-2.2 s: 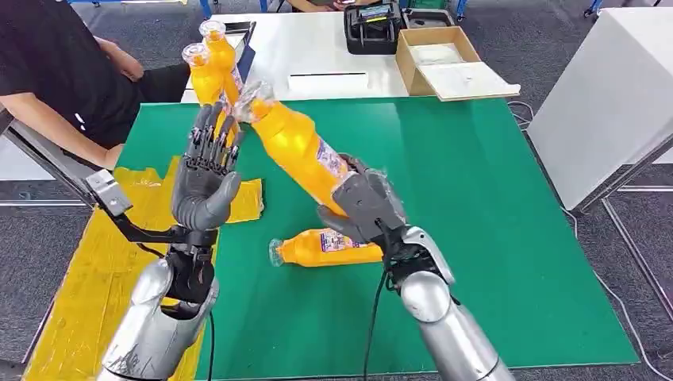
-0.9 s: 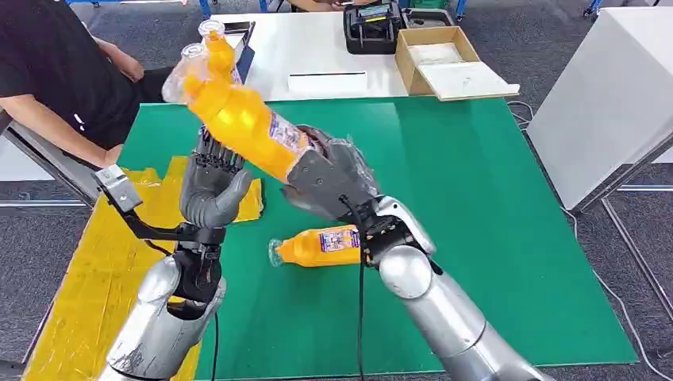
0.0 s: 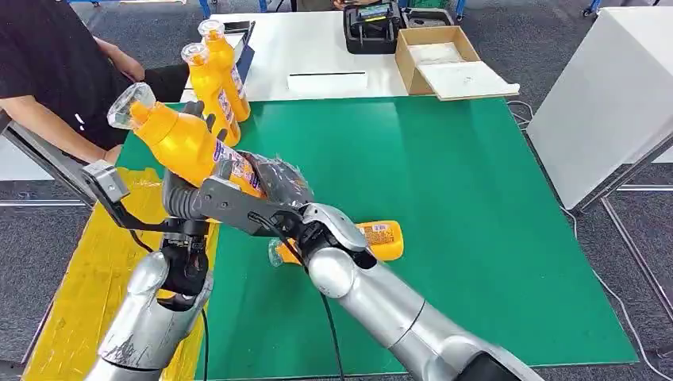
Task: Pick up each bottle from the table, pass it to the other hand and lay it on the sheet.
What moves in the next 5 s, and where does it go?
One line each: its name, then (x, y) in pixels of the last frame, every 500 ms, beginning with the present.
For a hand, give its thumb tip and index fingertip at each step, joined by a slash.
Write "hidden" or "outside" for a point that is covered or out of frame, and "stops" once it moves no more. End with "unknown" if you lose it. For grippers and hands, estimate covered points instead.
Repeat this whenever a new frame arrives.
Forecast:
orange juice bottle: (200, 154) (208, 154) (212, 153) (214, 149) (201, 146) (171, 163) (185, 198) (196, 224) (202, 231) stops
left robot hand: (213, 175)/(196, 104) (227, 167)/(215, 118) (237, 160)/(223, 123) (240, 156)/(224, 118) (231, 156)/(190, 116) (202, 177)/(184, 129) (207, 212)/(205, 169) (211, 240)/(218, 195) (213, 251)/(217, 199) (227, 243)/(219, 193) (228, 204)/(217, 153)
right robot hand: (226, 208)/(238, 153) (231, 207)/(241, 154) (235, 206)/(246, 155) (248, 213)/(263, 158) (289, 215)/(300, 163) (314, 216)/(326, 168) (322, 214)/(332, 168) (328, 211)/(337, 165) (331, 207)/(340, 163) (332, 218)/(341, 175) (343, 252)/(351, 200)
human hand on the left: (123, 148)/(119, 170) (123, 148)/(119, 170) (123, 145)/(120, 167) (123, 144)/(120, 166) (124, 144)/(121, 165) (124, 142)/(121, 163) (121, 147)/(119, 162) (103, 160)/(101, 173) (97, 181)/(86, 207) (79, 199)/(56, 233) (103, 196)/(80, 224)
human hand on the right: (137, 66)/(143, 78) (137, 66)/(143, 78) (137, 66)/(143, 78) (137, 66)/(144, 78) (138, 66)/(144, 78) (138, 66)/(144, 78) (138, 66)/(145, 78) (140, 67)/(146, 78) (144, 68)/(150, 79) (149, 69)/(155, 81) (150, 69)/(157, 81)

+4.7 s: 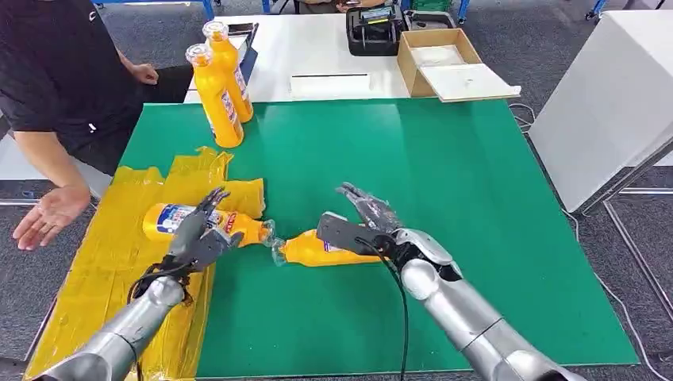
orange juice bottle: (205, 226) (203, 229) (137, 224) (135, 134) (144, 64) (184, 74) stops
orange juice bottle: (339, 245) (339, 245) (343, 245) (342, 243) (337, 227) (319, 158) (297, 129) (285, 132) (274, 135) (268, 143) (261, 145)
left robot hand: (241, 236)/(223, 187) (220, 182)/(212, 129) (210, 177)/(202, 122) (209, 172)/(201, 116) (209, 172)/(202, 117) (220, 186)/(210, 138) (249, 192)/(219, 130) (254, 193)/(222, 127) (259, 196)/(227, 127) (265, 196)/(241, 137) (271, 180)/(247, 126)
right robot hand: (331, 228)/(340, 186) (350, 267)/(359, 208) (363, 269)/(359, 213) (361, 267)/(359, 216) (356, 252)/(358, 207) (336, 200)/(351, 151) (315, 186)/(336, 126) (305, 192)/(325, 130) (296, 197)/(315, 135) (291, 202)/(309, 140) (281, 205)/(299, 146)
human hand on the left: (36, 206)/(14, 236) (148, 188)/(124, 216) (114, 192)/(88, 228) (143, 137)/(139, 162) (170, 94)/(184, 111) (175, 102)/(189, 121) (129, 112)/(131, 123) (127, 131)/(126, 146) (127, 147)/(122, 165) stops
human hand on the right: (150, 69)/(157, 81) (150, 69)/(157, 81) (153, 72)/(159, 84) outside outside (147, 68)/(154, 81) (146, 67)/(152, 79) (137, 60)/(143, 74) (131, 55)/(136, 69) stops

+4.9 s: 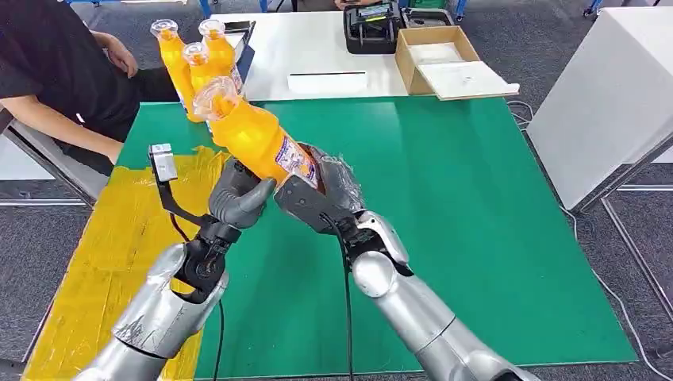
orange juice bottle: (263, 145) (255, 144) (247, 143) (240, 142) (242, 142) (245, 142) (243, 140) (205, 141) (177, 160) (177, 205) (176, 242)
left robot hand: (271, 182)/(247, 128) (269, 173)/(245, 118) (267, 163)/(242, 107) (265, 154)/(240, 97) (268, 153)/(246, 100) (272, 152)/(251, 103) (271, 150)/(253, 101) (235, 143)/(195, 108) (208, 161)/(162, 133) (203, 215)/(191, 181) (200, 259)/(214, 219)
right robot hand: (283, 204)/(301, 145) (274, 207)/(293, 147) (265, 209)/(285, 149) (256, 212)/(278, 150) (257, 212)/(280, 151) (258, 213)/(281, 151) (256, 210)/(282, 145) (317, 184)/(330, 135) (363, 163)/(363, 128) (360, 159)/(356, 123) (357, 156)/(348, 119)
human hand on the left: (126, 148)/(121, 167) (125, 149)/(121, 168) (125, 149)/(121, 168) (124, 149)/(121, 168) (122, 159)/(118, 177) (119, 168)/(114, 185) stops
human hand on the right: (129, 57)/(136, 73) (132, 59)/(138, 74) (136, 61)/(141, 75) (139, 63)/(144, 77) (134, 69)/(144, 79) (130, 75)/(143, 81) (131, 76)/(144, 82) (132, 76)/(145, 83) (133, 76)/(145, 84) (134, 76)/(146, 88) (134, 77)/(147, 91)

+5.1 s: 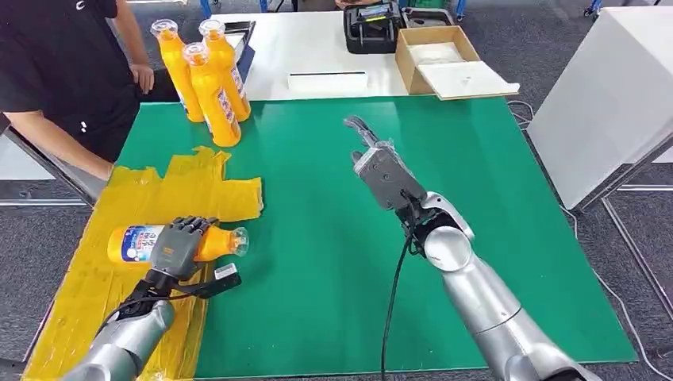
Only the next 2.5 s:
orange juice bottle: (175, 243) (180, 241) (190, 240) (171, 225) (77, 155) (116, 109)
left robot hand: (200, 260)/(214, 220) (204, 262)/(210, 210) (209, 256)/(203, 203) (199, 206)/(201, 165) (220, 137)/(242, 95) (233, 111)/(262, 69)
right robot hand: (355, 156)/(346, 120) (339, 147)/(330, 112) (327, 144)/(320, 109) (336, 148)/(335, 104) (354, 153)/(358, 93) (366, 150)/(374, 82)
human hand on the left: (118, 168)/(111, 186) (76, 196)/(68, 215) (103, 205)/(92, 239) (135, 194)/(109, 235) (93, 153)/(93, 181) (135, 131)/(144, 150)

